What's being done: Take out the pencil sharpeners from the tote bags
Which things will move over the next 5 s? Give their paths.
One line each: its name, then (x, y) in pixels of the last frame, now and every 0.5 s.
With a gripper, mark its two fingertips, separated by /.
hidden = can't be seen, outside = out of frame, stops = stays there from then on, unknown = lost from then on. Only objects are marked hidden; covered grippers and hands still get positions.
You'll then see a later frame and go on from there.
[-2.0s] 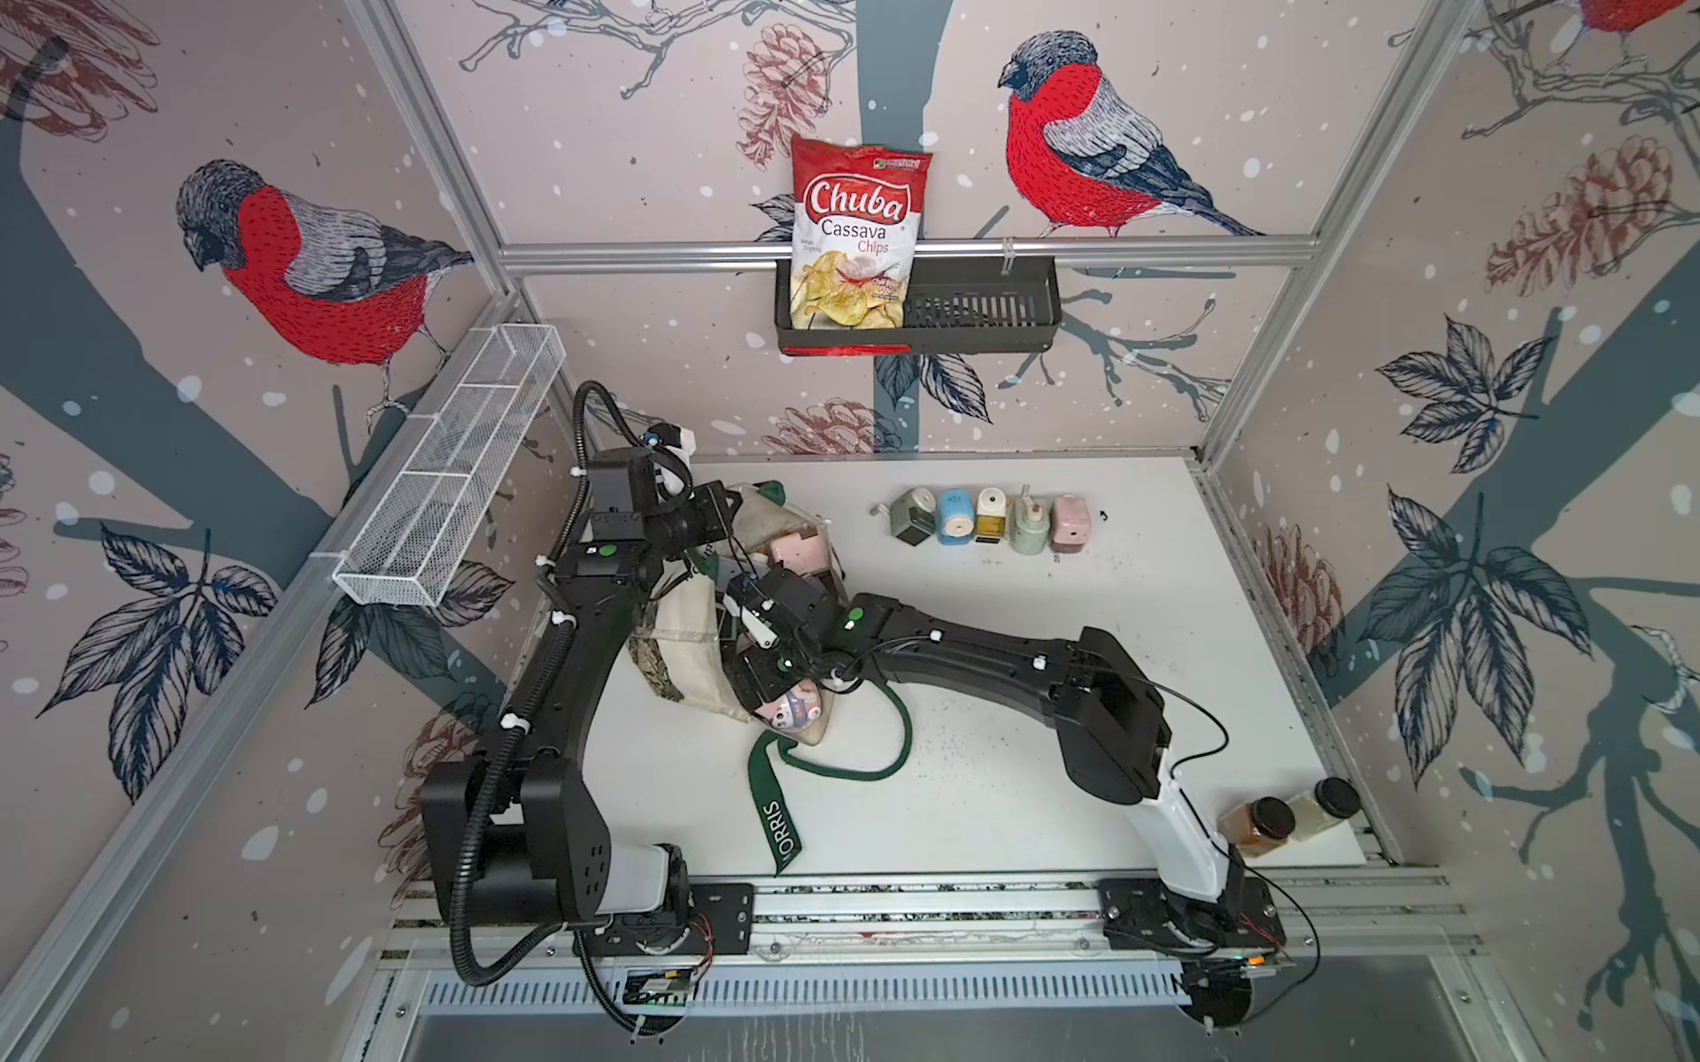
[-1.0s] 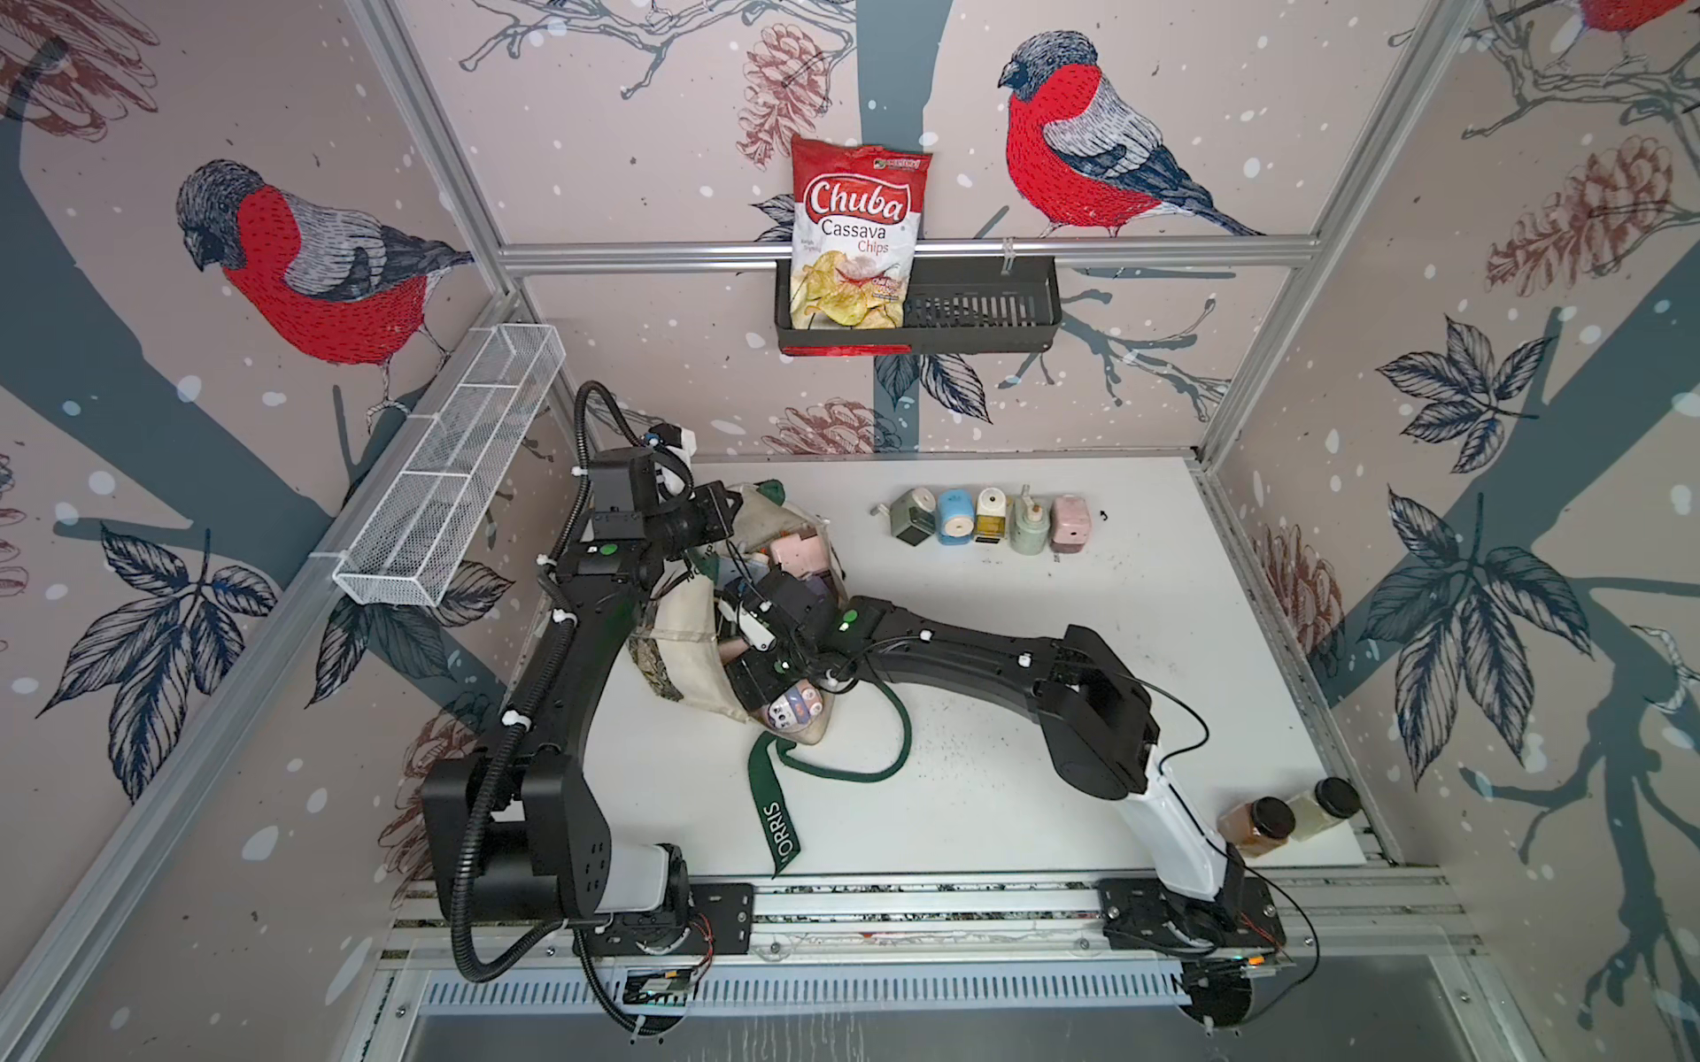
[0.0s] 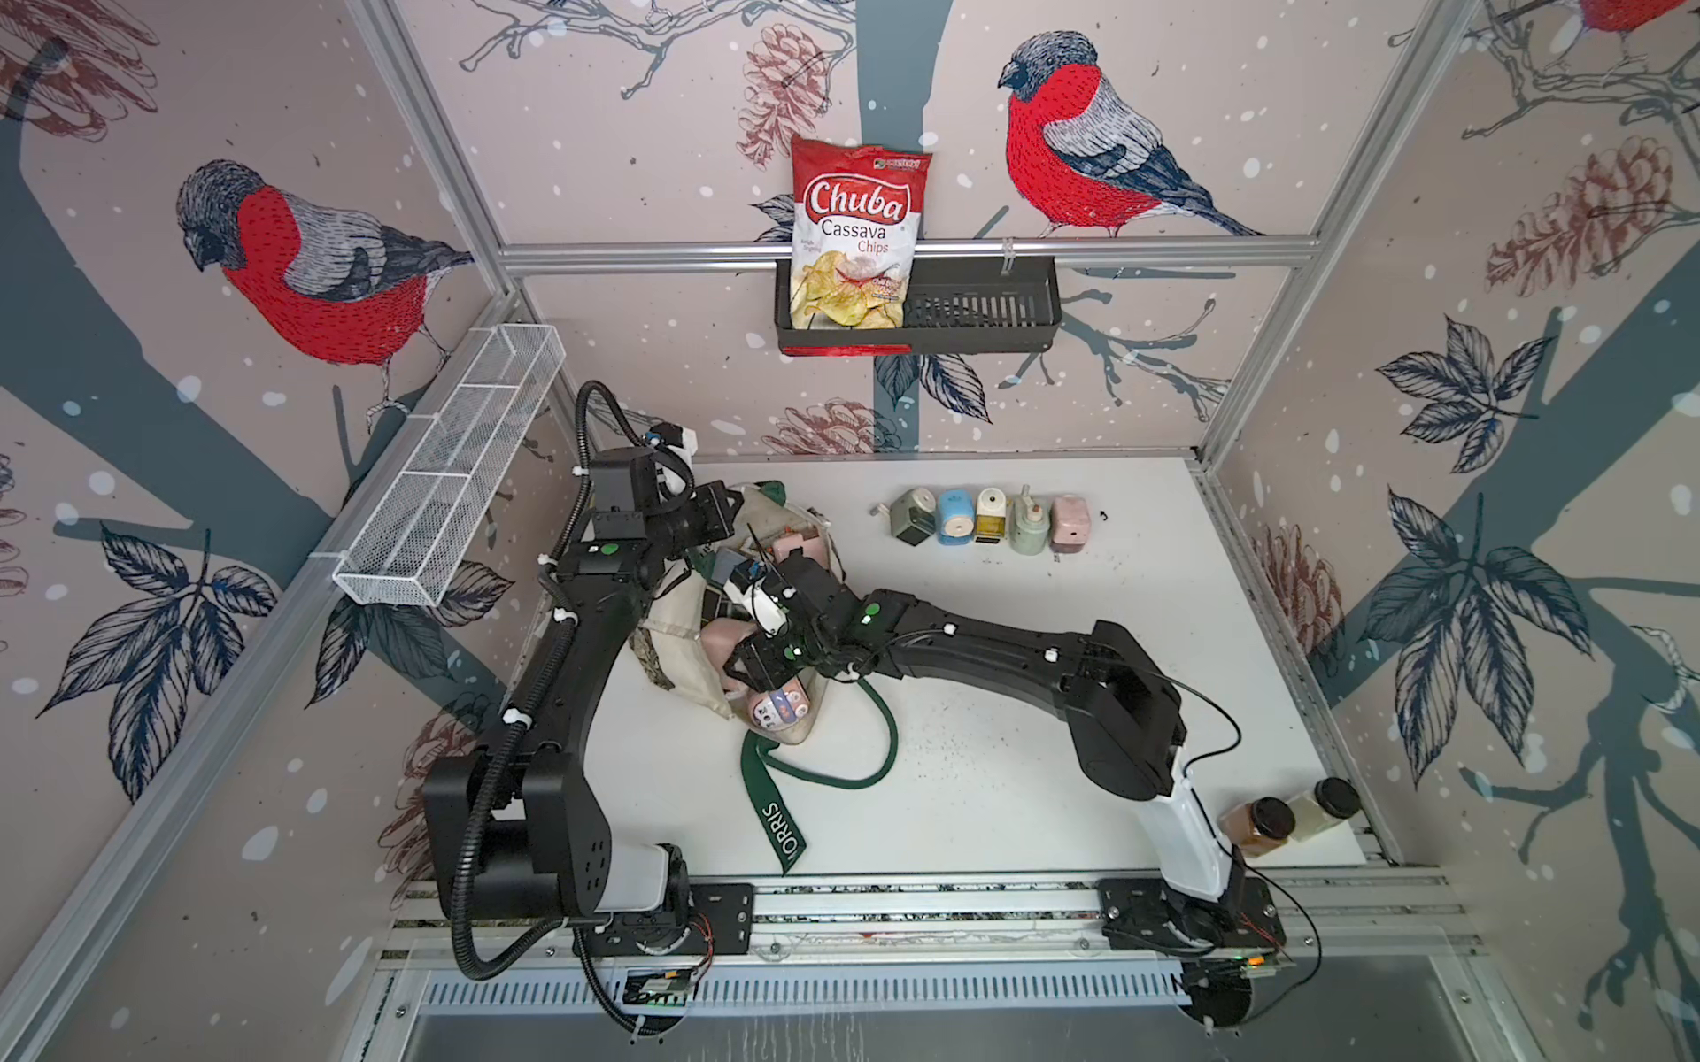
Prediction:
pink boxy pencil sharpener: (730, 643) (773, 639) (900, 585) (1047, 531) hidden hidden hidden hidden hidden (1116, 528) (1116, 528)
robot's right gripper: (726, 670)/(754, 650) (772, 673)/(800, 648) (890, 613)/(922, 595) (1068, 546)/(1106, 554) (1134, 538)/(1168, 553) (1109, 525)/(1142, 535) (1104, 524)/(1136, 533) (1103, 524)/(1134, 532) (1100, 528)/(1137, 538) (1111, 511)/(1155, 525) (1007, 504)/(1050, 510)

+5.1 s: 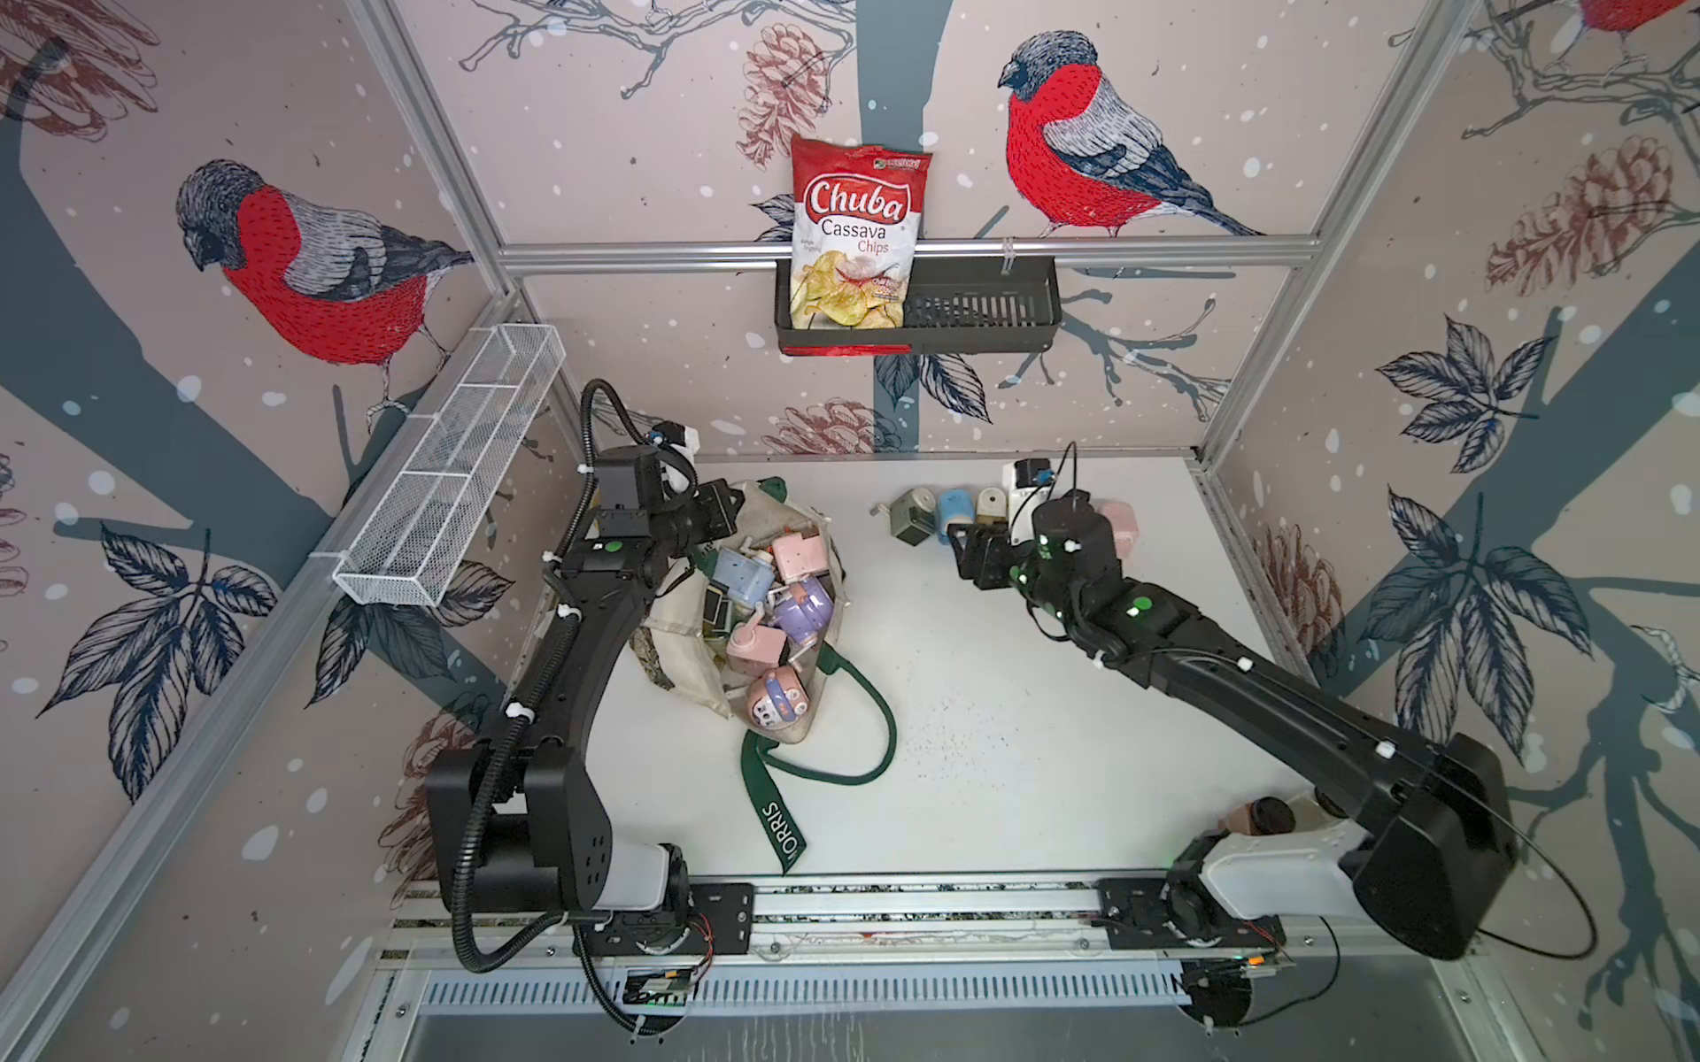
round pink cartoon pencil sharpener: (776, 698) (776, 698) (776, 698) hidden hidden hidden hidden hidden hidden hidden (794, 643)
robot's right gripper: (953, 526)/(996, 524) (799, 658)/(830, 614) (777, 718)/(787, 655) (780, 718)/(787, 653) (775, 717)/(778, 650) (763, 702)/(770, 643) (762, 681)/(782, 623) (757, 691)/(771, 630) (758, 684)/(770, 640) (760, 676)/(777, 629) (777, 673)/(801, 625)

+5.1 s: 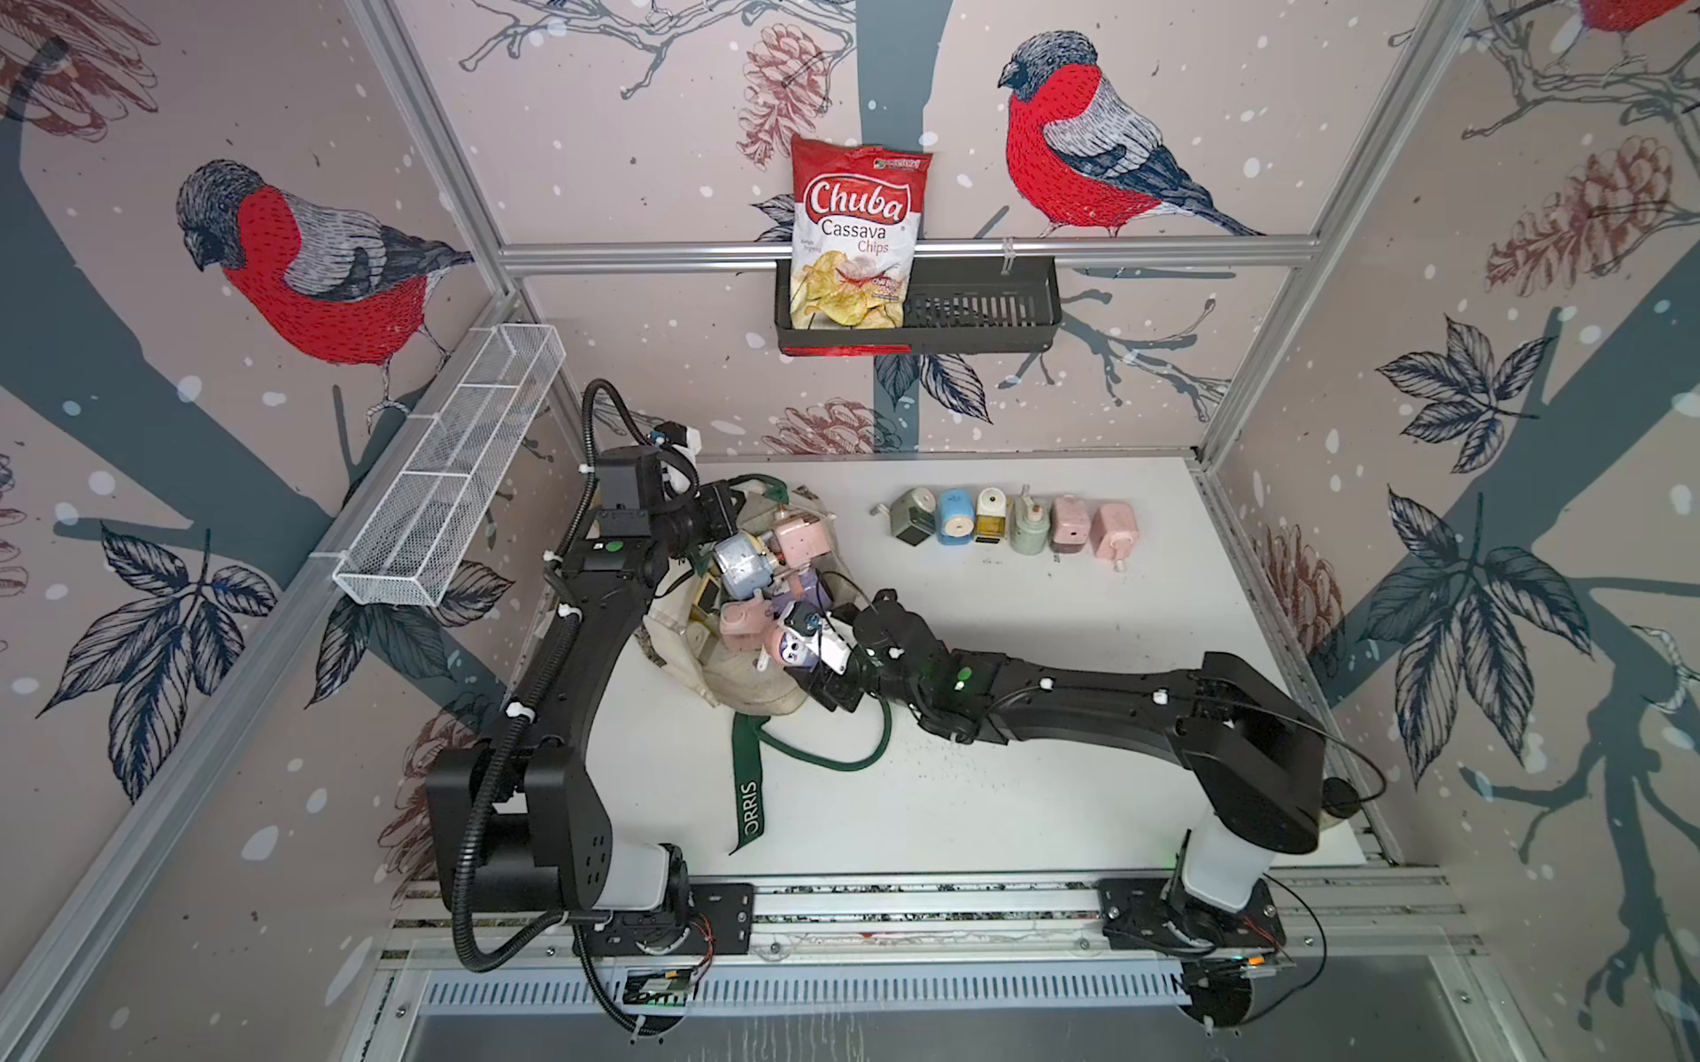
round pink cartoon pencil sharpener: (794, 643) (877, 591) (931, 568) (931, 588) (921, 605) (921, 594) (930, 568) (930, 568) (930, 568) (918, 565) (909, 563)
robot's right gripper: (788, 668)/(815, 620) (875, 611)/(911, 580) (912, 579)/(950, 563) (912, 601)/(949, 591) (902, 620)/(938, 611) (898, 619)/(942, 610) (903, 625)/(949, 616) (942, 570)/(987, 569) (942, 578)/(975, 582) (909, 572)/(936, 575) (882, 578)/(919, 571)

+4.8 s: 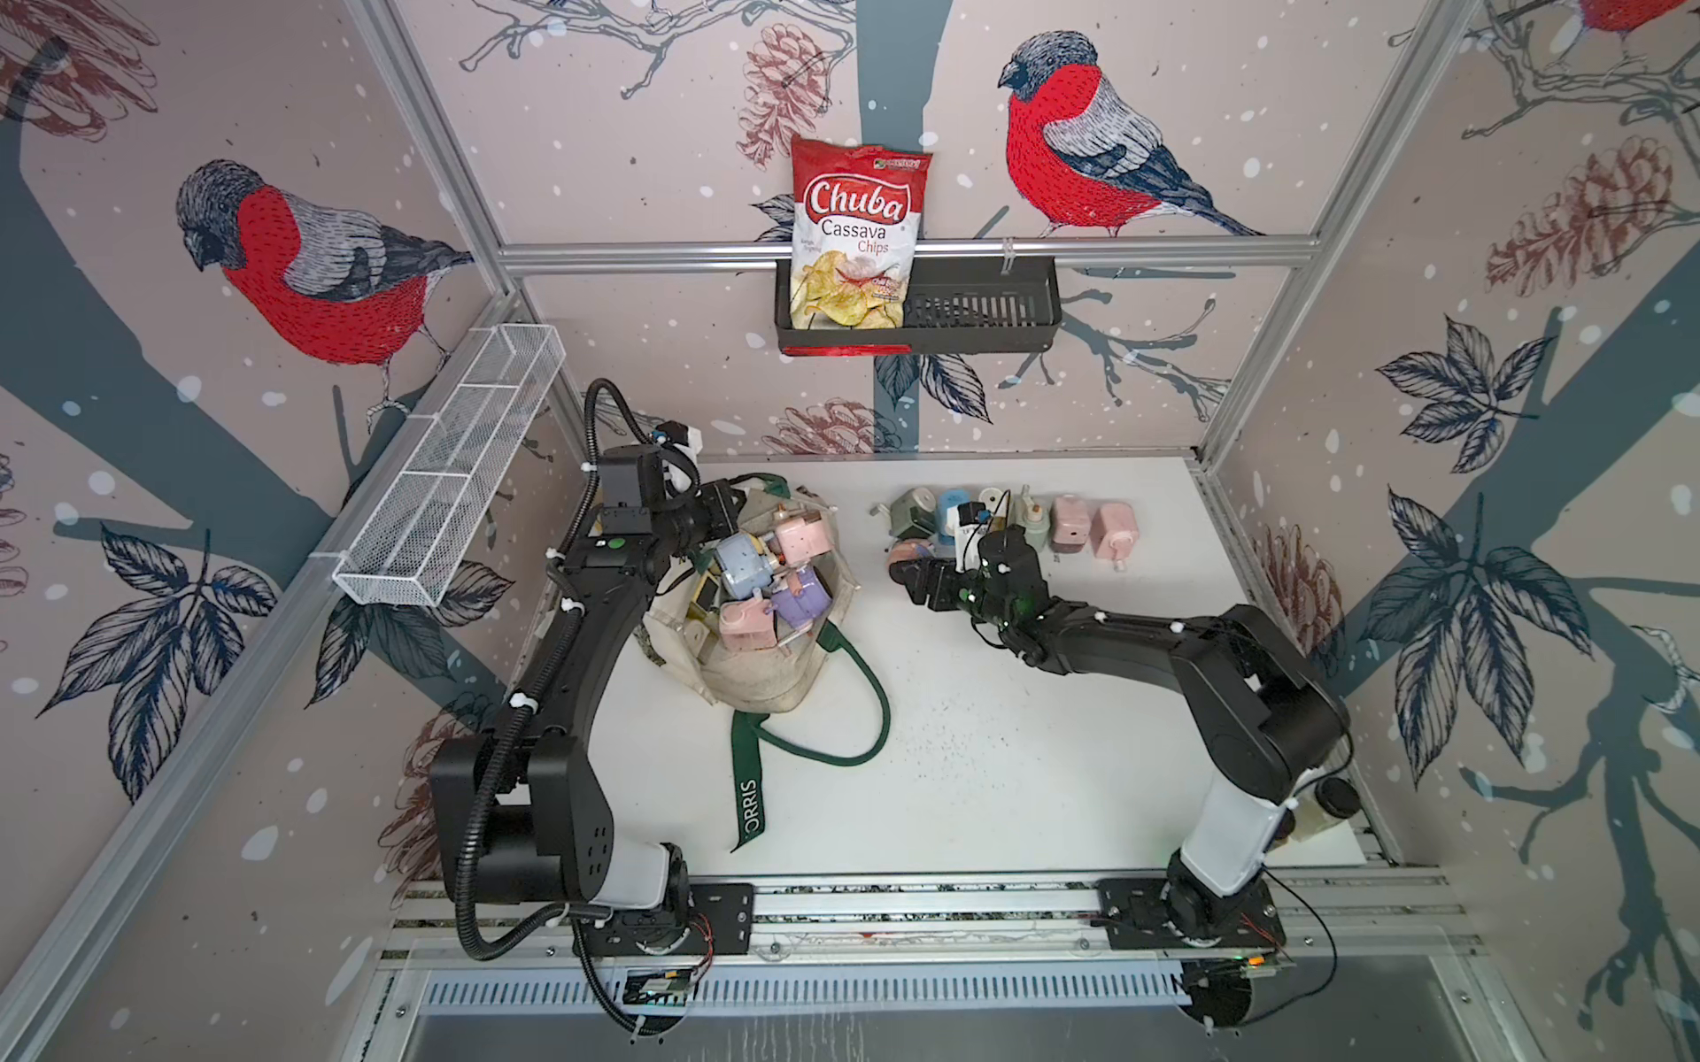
purple pencil sharpener: (800, 597) (800, 597) (800, 597) (800, 597) hidden hidden hidden hidden hidden (826, 581) (894, 571)
robot's right gripper: (898, 567)/(932, 566) (868, 586)/(906, 571) (855, 585)/(895, 564) (774, 606)/(822, 576) (773, 619)/(825, 581) (780, 631)/(828, 588) (784, 624)/(830, 582) (781, 617)/(822, 582) (773, 620)/(817, 582) (793, 605)/(841, 569) (913, 547)/(967, 542)

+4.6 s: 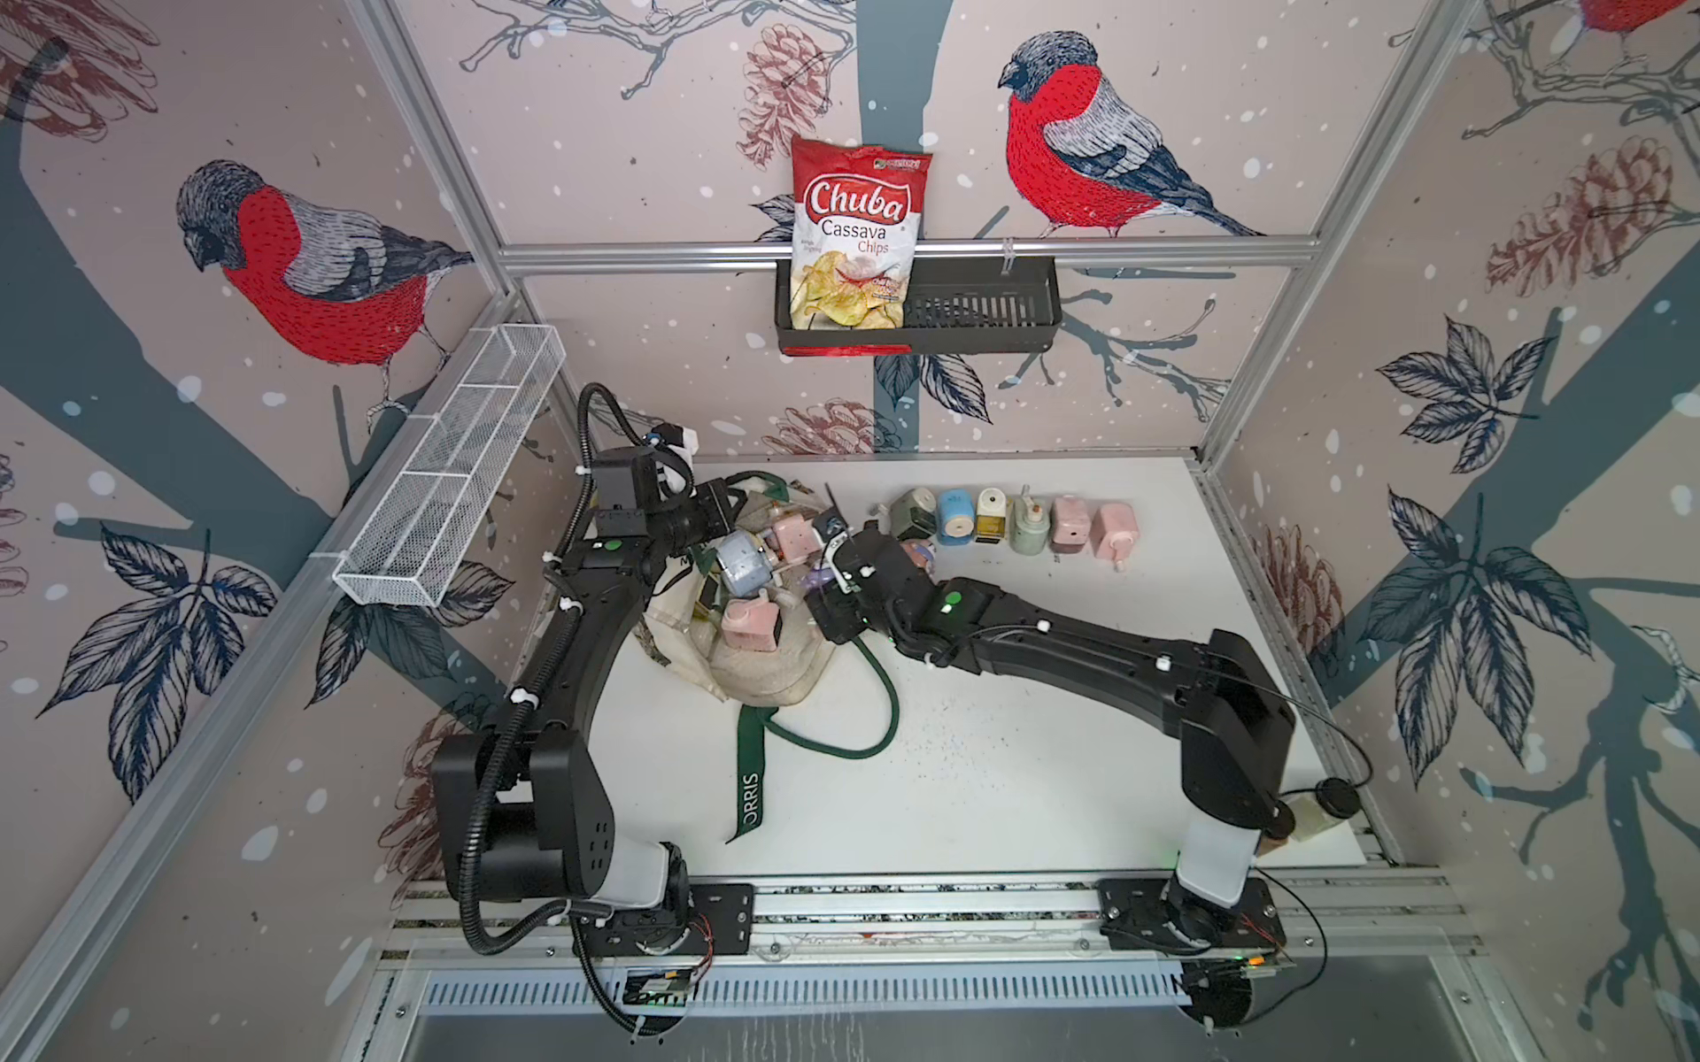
purple pencil sharpener: (826, 581) (911, 569) (978, 558) (949, 558) stops
robot's right gripper: (810, 594)/(860, 560) (937, 543)/(989, 545) (974, 540)/(1020, 561) (944, 528)/(985, 552) (931, 544)/(973, 570) (934, 541)/(980, 571) (908, 544)/(966, 556) (753, 617)/(807, 587) (734, 632)/(779, 592) (750, 642)/(791, 603) (741, 644)/(781, 604)

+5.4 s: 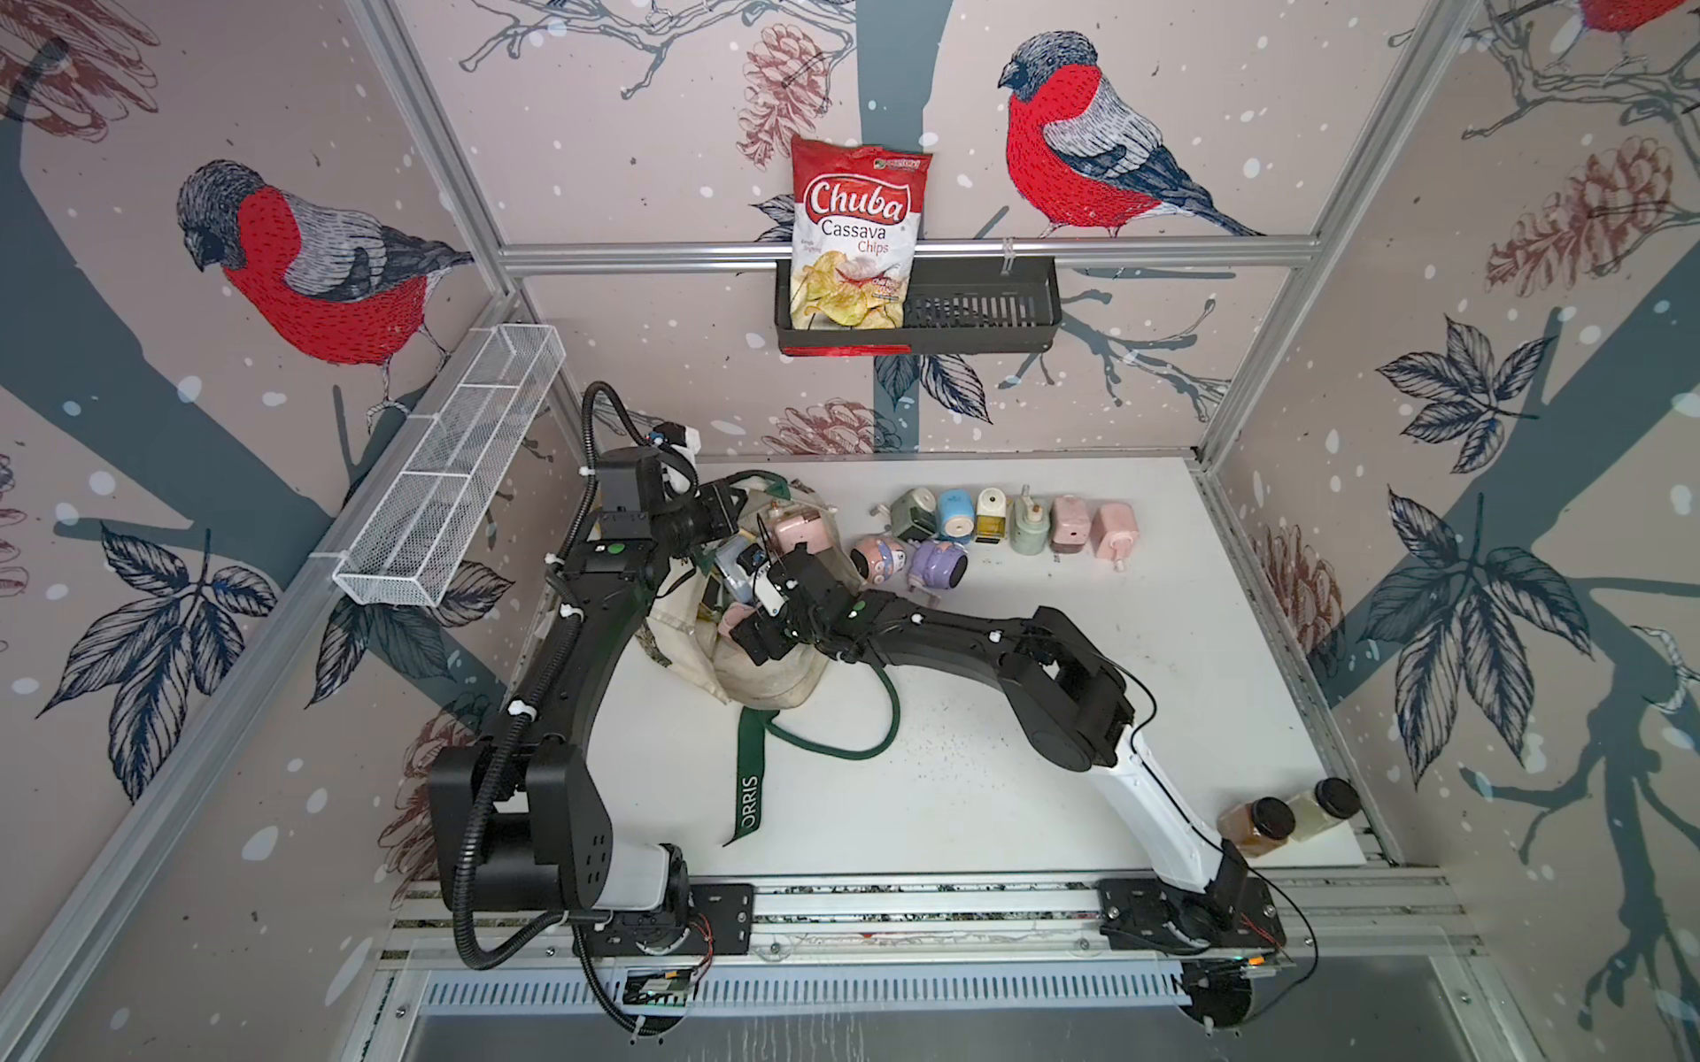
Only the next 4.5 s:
pink cube pencil sharpener: (744, 624) (744, 627) (744, 627) (748, 629) (765, 624) (819, 595) (874, 566) (950, 535) hidden hidden
robot's right gripper: (733, 635)/(773, 600) (726, 659)/(761, 622) (736, 652)/(768, 622) (740, 658)/(764, 632) (755, 656)/(778, 627) (773, 647)/(797, 614) (833, 604)/(863, 575) (926, 551)/(962, 541) (978, 550)/(1014, 555) (975, 560)/(1009, 566)

